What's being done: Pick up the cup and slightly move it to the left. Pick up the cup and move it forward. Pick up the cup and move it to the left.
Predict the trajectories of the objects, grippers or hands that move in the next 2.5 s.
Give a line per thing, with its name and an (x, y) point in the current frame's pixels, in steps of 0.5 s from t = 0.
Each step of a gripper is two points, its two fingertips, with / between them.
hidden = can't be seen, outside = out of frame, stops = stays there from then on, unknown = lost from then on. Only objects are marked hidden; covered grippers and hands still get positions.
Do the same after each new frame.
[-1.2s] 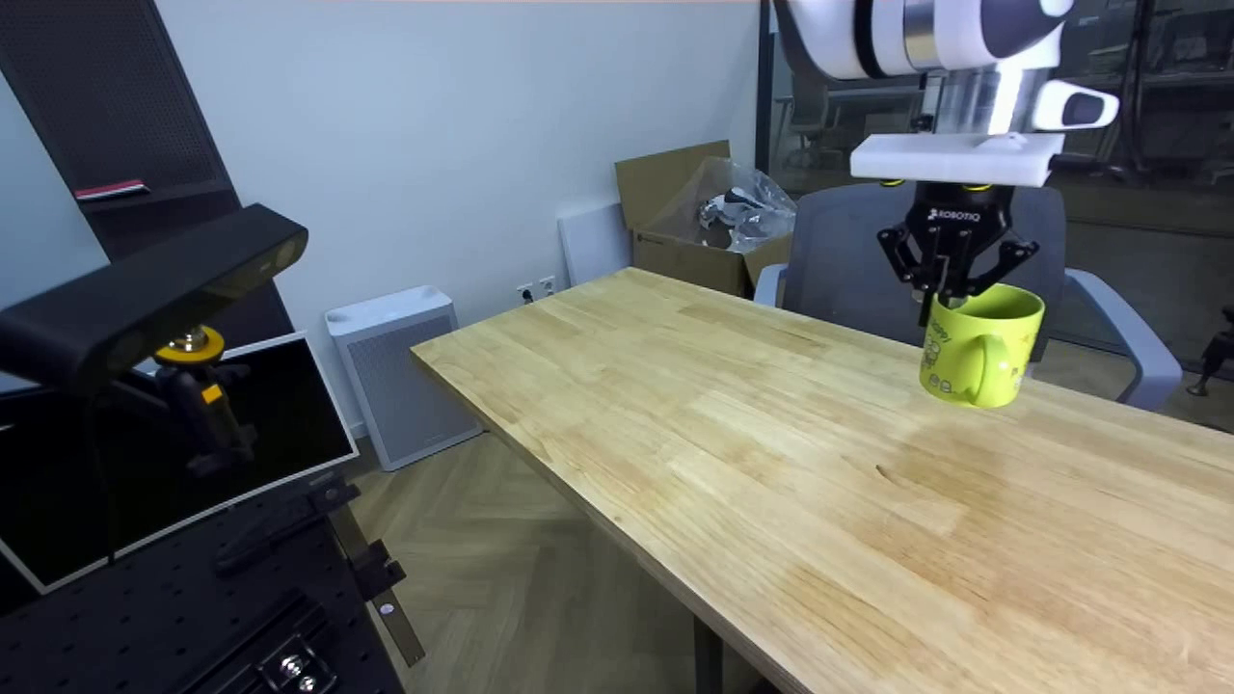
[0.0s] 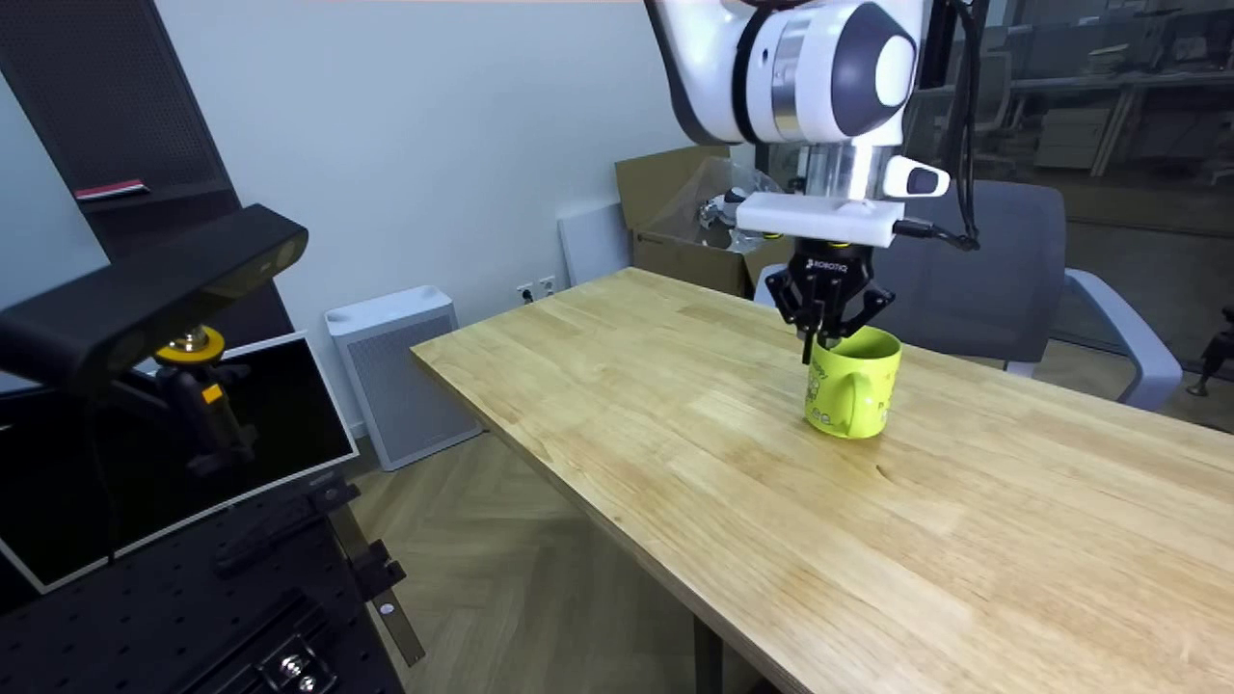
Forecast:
gripper: (818, 365)/(810, 363) (824, 381)/(816, 378) (847, 388)/(817, 379) (890, 386)/(818, 369) (903, 367)/(819, 350) (925, 283)/(836, 274)

